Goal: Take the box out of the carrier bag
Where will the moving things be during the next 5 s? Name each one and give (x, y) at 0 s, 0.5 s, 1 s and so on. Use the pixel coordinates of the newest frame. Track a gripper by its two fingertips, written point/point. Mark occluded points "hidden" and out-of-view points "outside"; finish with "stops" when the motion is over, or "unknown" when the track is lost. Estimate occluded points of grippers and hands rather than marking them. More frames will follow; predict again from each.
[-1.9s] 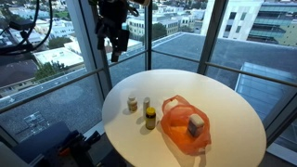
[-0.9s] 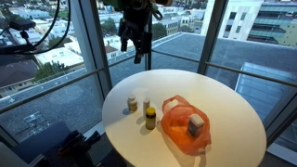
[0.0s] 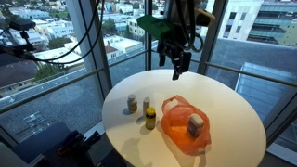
gripper: (174, 79)/(162, 66) (174, 82)/(162, 69) (178, 82)/(166, 70) (189, 92)/(178, 80) (196, 110)/(184, 96) (200, 121)/(188, 106) (201, 124)/(190, 110) (203, 128)/(191, 113) stops

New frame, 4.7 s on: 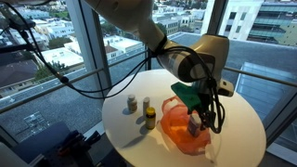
small white and grey box: (194, 125) (194, 125) (195, 125) (197, 118) (194, 109) (187, 105) (180, 109) (175, 116) (171, 124) (167, 129) (167, 129)
gripper: (202, 129)/(190, 114) (202, 128)/(190, 114) (200, 127)/(192, 117) (204, 120)/(195, 110) (200, 110)/(190, 100) (192, 104)/(182, 95) (185, 109)/(175, 100) (180, 118)/(169, 109) (174, 125)/(164, 115) (172, 129)/(162, 119) (171, 130)/(162, 121)

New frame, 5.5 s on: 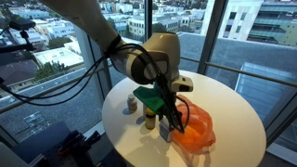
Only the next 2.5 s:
gripper: (171, 130)/(161, 121) (172, 131)/(161, 121) (176, 128)/(162, 116) (179, 115)/(166, 102) (176, 103)/(162, 91) (167, 95)/(152, 84)

